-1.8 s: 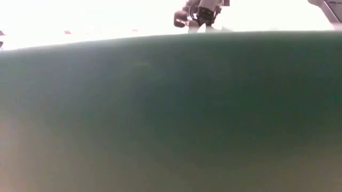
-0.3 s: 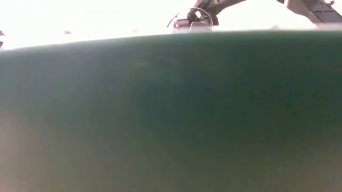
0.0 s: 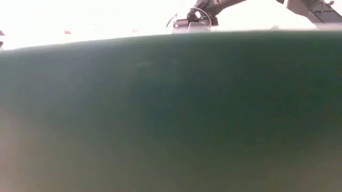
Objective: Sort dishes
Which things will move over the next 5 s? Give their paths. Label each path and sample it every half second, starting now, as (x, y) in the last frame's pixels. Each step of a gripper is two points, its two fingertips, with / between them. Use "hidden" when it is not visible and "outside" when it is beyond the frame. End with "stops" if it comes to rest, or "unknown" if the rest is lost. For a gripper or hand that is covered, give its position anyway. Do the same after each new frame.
robot's right gripper: (189, 72)/(186, 71) (185, 72)/(178, 71) (186, 72)/(176, 71) (189, 73)/(180, 73) (192, 69)/(182, 69) (199, 52)/(192, 52) (188, 28)/(188, 28) (177, 48)/(177, 48) (179, 52)/(179, 52) (190, 53)/(190, 53) (199, 41)/(199, 41)

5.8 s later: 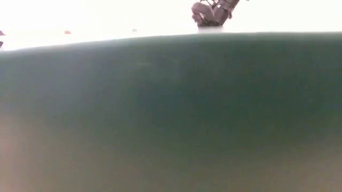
robot's right gripper: (195, 49)/(196, 51) (183, 40)/(191, 47) (179, 51)/(189, 56) (177, 51)/(187, 56) (174, 55)/(185, 60) (174, 59)/(181, 62) (178, 58)/(181, 59) (178, 57)/(181, 58) (180, 51)/(181, 52) (182, 49)/(182, 49) (182, 51)/(182, 52)

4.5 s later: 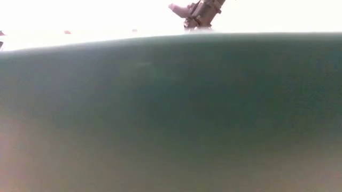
robot's right gripper: (182, 49)/(182, 49) (182, 51)/(182, 52) (182, 52)/(182, 52) (184, 58)/(186, 58) (183, 57)/(187, 59) (184, 56)/(191, 59) (182, 54)/(191, 58) (187, 55)/(196, 60) (192, 52)/(201, 57) (210, 61)/(217, 63) (221, 71)/(222, 71)

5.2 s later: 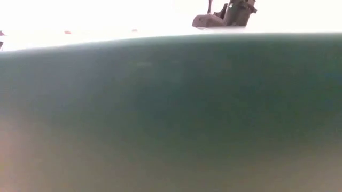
robot's left gripper: outside outside outside (106, 5)/(106, 5) (122, 29)/(122, 29) (123, 43)/(123, 43) (124, 45)/(124, 45) (124, 55)/(124, 55) (122, 59)/(122, 59) (116, 64)/(116, 64) (111, 67)/(111, 67)
robot's right gripper: (219, 69)/(219, 69) (212, 67)/(212, 67) (240, 53)/(240, 53) (268, 58)/(268, 58) (269, 76)/(269, 76) (257, 76)/(257, 76) (262, 70)/(262, 70) (248, 69)/(248, 69) (244, 76)/(244, 76) (239, 74)/(239, 74) (231, 78)/(231, 78)

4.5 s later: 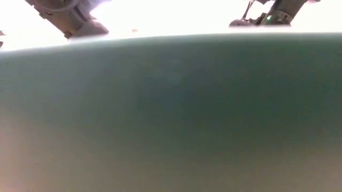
robot's left gripper: (116, 64)/(116, 64) (111, 67)/(111, 67) (109, 66)/(109, 66) (110, 47)/(110, 47) (113, 52)/(113, 52) (110, 67)/(110, 67) (104, 72)/(104, 72) (99, 73)/(99, 73) (99, 66)/(99, 66) (96, 5)/(96, 5) outside
robot's right gripper: (239, 74)/(239, 74) (231, 78)/(231, 78) (218, 75)/(218, 75) (235, 54)/(235, 54) (261, 64)/(261, 64) (263, 78)/(263, 78) (250, 79)/(250, 79) (243, 80)/(243, 80) (257, 84)/(257, 84) (266, 70)/(266, 70) (290, 49)/(290, 49)

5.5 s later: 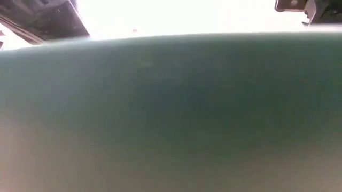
green shallow bowl: (192, 120) (192, 120) (192, 120) (200, 124) (212, 131) (224, 139) (220, 133) (232, 134) (232, 133) (228, 131) (224, 130)
white and teal plate: hidden hidden hidden hidden hidden hidden hidden (222, 101) (221, 96) (221, 89) (220, 83)
robot's left gripper: (95, 56)/(95, 56) (87, 105)/(87, 105) (81, 140)/(81, 140) (96, 146)/(96, 146) (124, 139)/(124, 139) (143, 108)/(143, 108) (141, 62)/(141, 62) outside outside outside outside
robot's right gripper: (297, 59)/(296, 61) (290, 88)/(287, 101) (275, 92)/(273, 108) (264, 102)/(265, 117) (252, 117)/(253, 122) (247, 116)/(247, 116) (236, 99)/(236, 99) (232, 74)/(232, 74) (227, 49)/(227, 49) (227, 40)/(227, 40) (228, 30)/(228, 30)

